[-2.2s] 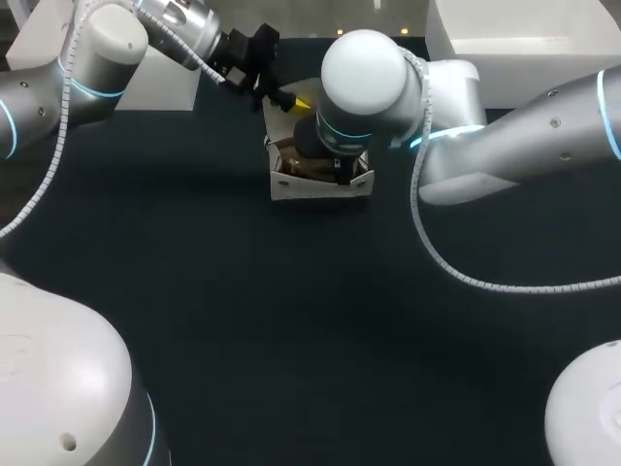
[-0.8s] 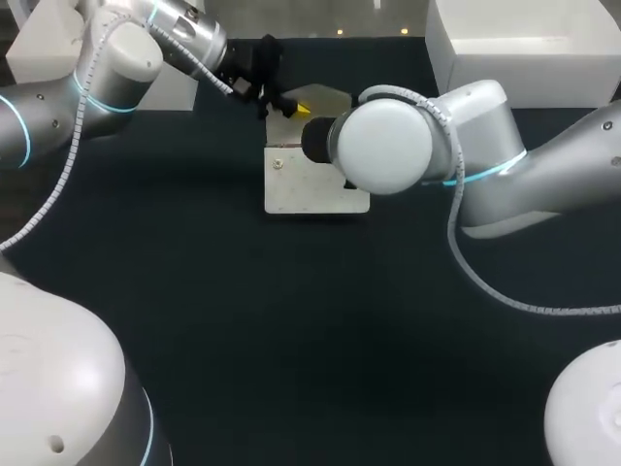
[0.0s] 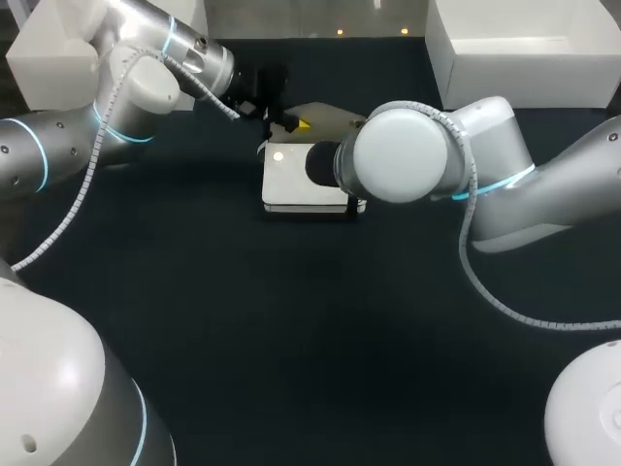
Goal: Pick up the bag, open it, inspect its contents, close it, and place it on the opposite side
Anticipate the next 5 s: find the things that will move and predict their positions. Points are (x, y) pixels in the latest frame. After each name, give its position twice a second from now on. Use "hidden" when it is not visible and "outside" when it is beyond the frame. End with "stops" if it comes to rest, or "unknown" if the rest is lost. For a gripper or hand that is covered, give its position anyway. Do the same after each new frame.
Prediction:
white handbag: (314, 161) (314, 161) (312, 157) (311, 166) (310, 173) (309, 176) (309, 177) stops
robot's left gripper: (304, 122) (303, 124) (301, 117) (302, 128) (303, 138) (302, 141) (302, 143) (302, 144) (294, 154) (291, 142) (290, 140)
robot's right gripper: (350, 167) (354, 166) (346, 184) (345, 197) (339, 199) stops

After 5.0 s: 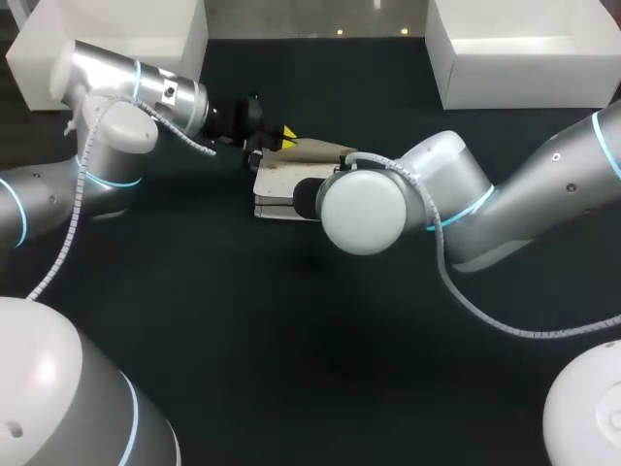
robot's left gripper: (290, 140) (289, 143) (288, 156) (286, 147) (286, 152) (285, 168) (288, 165) (288, 166) (288, 169) (289, 165) (296, 166)

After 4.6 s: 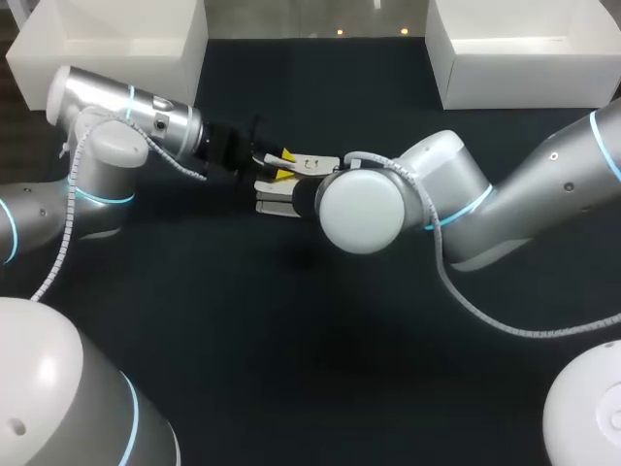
robot's left gripper: (289, 165) (296, 165) (288, 165) (291, 161) (283, 149) (267, 139) (258, 138) (259, 137) (261, 119) (256, 122) (249, 124)
robot's right gripper: (338, 194) (338, 194) (336, 193) (338, 194) (338, 190) (350, 171) (359, 158) (356, 156) (373, 129) (380, 136) (388, 139)

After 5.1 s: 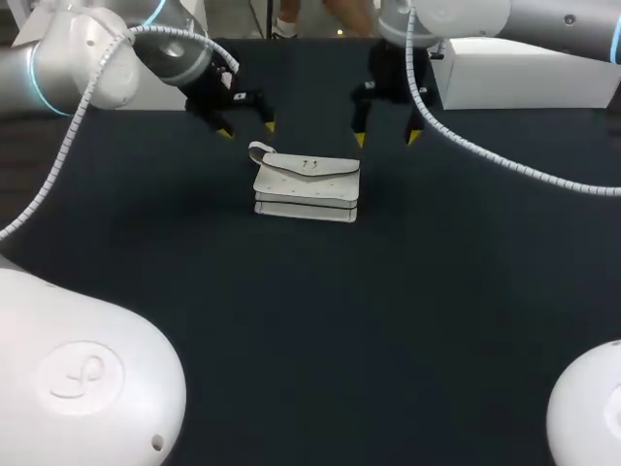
robot's left gripper: (249, 125) (247, 127) (239, 140) (249, 146) (256, 148) (258, 153) (260, 156) (263, 159) (265, 160) stops
robot's right gripper: (387, 138) (384, 130) (387, 137) (382, 145) (375, 152) (365, 160) (358, 170) (352, 170) (349, 173) stops

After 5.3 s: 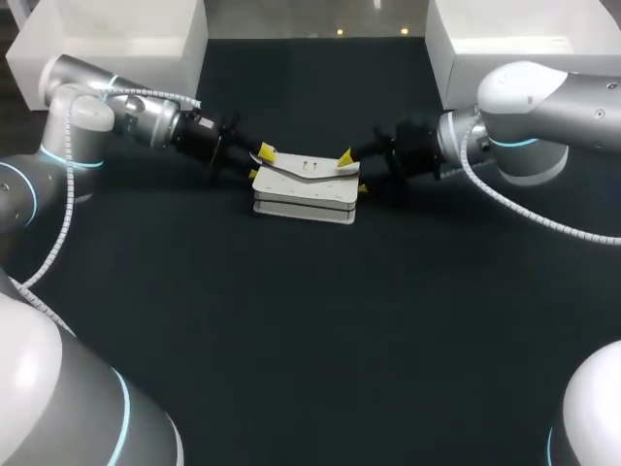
white handbag: (306, 187) (306, 187) (305, 188) (305, 188) (305, 189) (304, 189) (304, 189) (315, 186) (329, 182) (343, 178) (368, 170)
robot's left gripper: (265, 164) (261, 163) (263, 165) (262, 164) (236, 156) (220, 153) (212, 150) (206, 146) (191, 138) (191, 129) (187, 127)
robot's right gripper: (350, 176) (353, 175) (354, 174) (355, 174) (360, 176) (358, 191) (353, 192) (353, 190) (384, 178) (394, 175) (402, 170)

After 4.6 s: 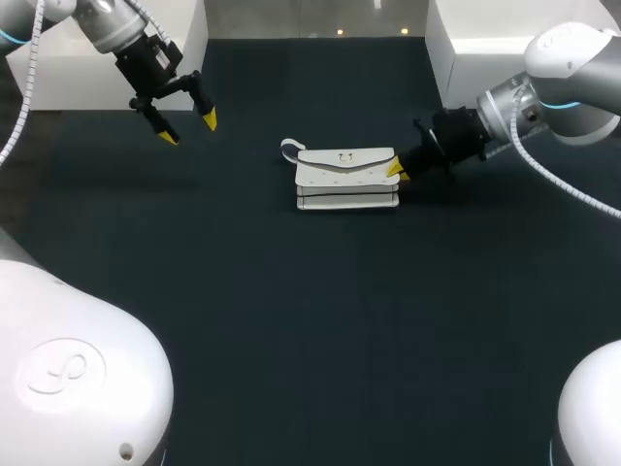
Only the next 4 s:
white handbag: (345, 178) (374, 168) (407, 159) (447, 150) (476, 145) (490, 144) (497, 143) (510, 139) (524, 135)
robot's left gripper: (191, 128) (184, 126) (171, 122) (159, 118) (153, 116) stops
robot's right gripper: (394, 175) (411, 166) (455, 156) (498, 149) (525, 145) (537, 146) (551, 145) (570, 137) (577, 135)

